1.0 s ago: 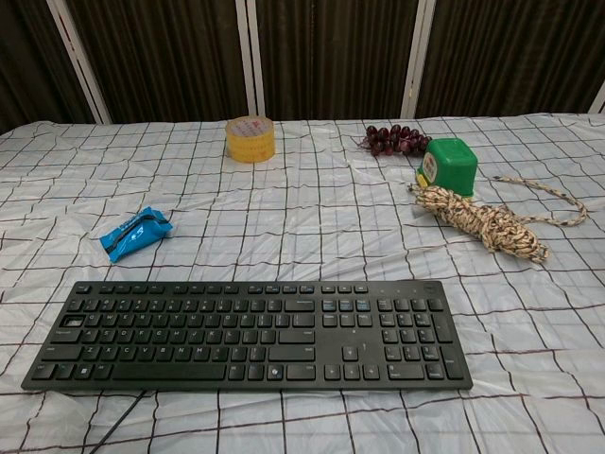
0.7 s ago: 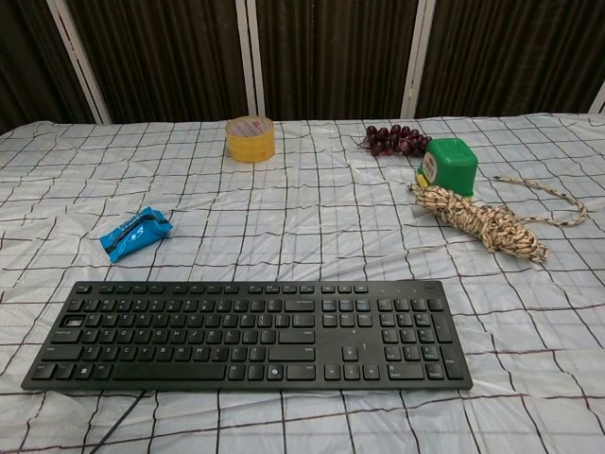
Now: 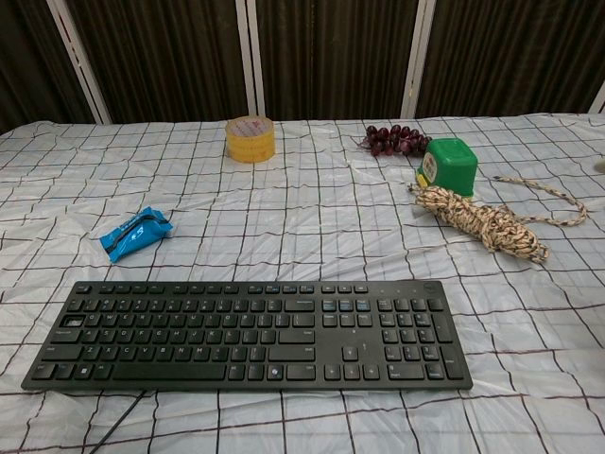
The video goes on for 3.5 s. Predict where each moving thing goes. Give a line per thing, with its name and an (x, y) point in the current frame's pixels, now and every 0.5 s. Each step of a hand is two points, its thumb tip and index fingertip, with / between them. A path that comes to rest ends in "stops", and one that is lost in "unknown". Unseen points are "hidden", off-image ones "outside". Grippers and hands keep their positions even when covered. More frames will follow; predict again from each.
robot hand: (603, 270)/(594, 167) (539, 321)/(458, 226) (487, 340)/(414, 277) (460, 353)/(394, 297) (448, 355)/(387, 305) (442, 358)/(382, 306) (446, 323)/(388, 263) (455, 270)/(398, 199)

